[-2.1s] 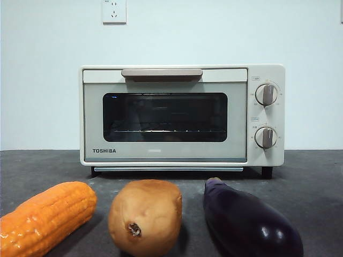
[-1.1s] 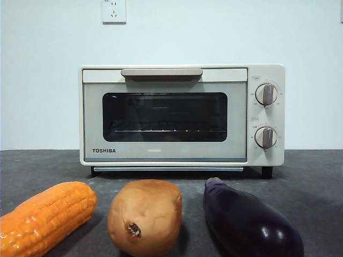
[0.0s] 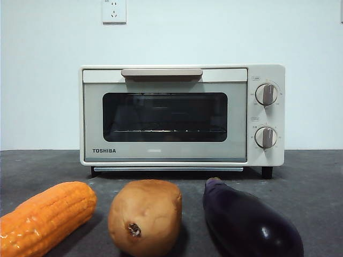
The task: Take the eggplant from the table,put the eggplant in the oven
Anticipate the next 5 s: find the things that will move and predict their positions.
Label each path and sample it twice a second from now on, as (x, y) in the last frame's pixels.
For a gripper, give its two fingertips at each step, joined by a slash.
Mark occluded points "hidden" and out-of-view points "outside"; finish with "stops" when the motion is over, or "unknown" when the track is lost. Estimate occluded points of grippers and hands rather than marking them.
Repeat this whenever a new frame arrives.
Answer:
purple eggplant: (251, 223) (251, 223) (251, 223) (257, 224) (276, 196) (304, 94) (328, 6) hidden hidden (297, 25) (211, 79)
oven door with glass window: (165, 115) (165, 115) (165, 115) (165, 115) (165, 115) (165, 115) (165, 115) (164, 117) (162, 143) (161, 172) (161, 172)
left gripper: outside (12, 14)/(13, 12) (24, 17)/(25, 14) (24, 17)/(25, 14) (30, 15)/(32, 12) (80, 20)/(82, 18) (147, 47)/(149, 44) (155, 79)/(158, 78) (134, 63)/(138, 60) (76, 38)/(81, 35) (14, 84)/(18, 81)
right gripper: outside (321, 41)/(342, 71) (238, 114)/(288, 142) (205, 182)/(252, 192) (210, 176)/(248, 177) (215, 139)/(252, 141) outside outside outside outside (169, 76)/(175, 69)

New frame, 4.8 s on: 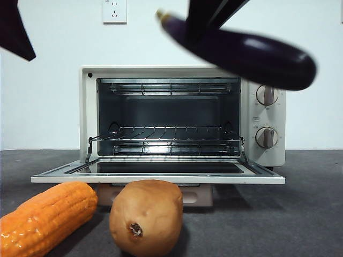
purple eggplant: (244, 54) (183, 102) (177, 117) (175, 120) (172, 122) (172, 123) (172, 123) (172, 121) (173, 114) (173, 115) (175, 117)
oven door with glass window: (161, 172) (161, 172) (161, 172) (161, 172) (161, 172) (161, 172) (161, 172) (161, 168) (162, 144) (165, 120) (166, 115)
left gripper: (30, 60)/(35, 57) (2, 104)/(4, 101) (5, 101)/(8, 98) (6, 99)/(10, 96) (13, 134)/(17, 131) (26, 175)/(31, 171) (40, 197)/(44, 193) (52, 195)/(55, 190) (68, 160)/(71, 156) (89, 112)/(91, 109) (92, 75)/(94, 73)
right gripper: (191, 43)/(199, 39) (151, 105)/(155, 98) (152, 120)/(155, 113) (147, 123)/(153, 115) (141, 113)/(147, 107) outside outside outside outside outside outside

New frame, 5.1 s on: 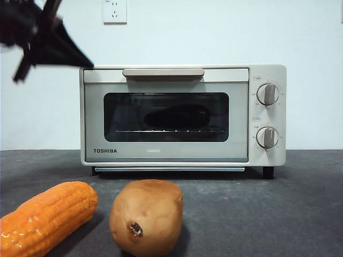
left gripper: (92, 68)/(94, 66) (66, 44)/(69, 41) (35, 58)/(38, 54) (10, 64)/(13, 59) (1, 58)/(3, 54) outside outside outside outside outside outside
right gripper: outside outside (265, 47)/(268, 51) (271, 64)/(274, 69) (271, 65)/(274, 69) (271, 64)/(274, 69) (271, 64)/(274, 68) (270, 63)/(273, 68) (276, 56)/(279, 60) (285, 46)/(287, 49) outside

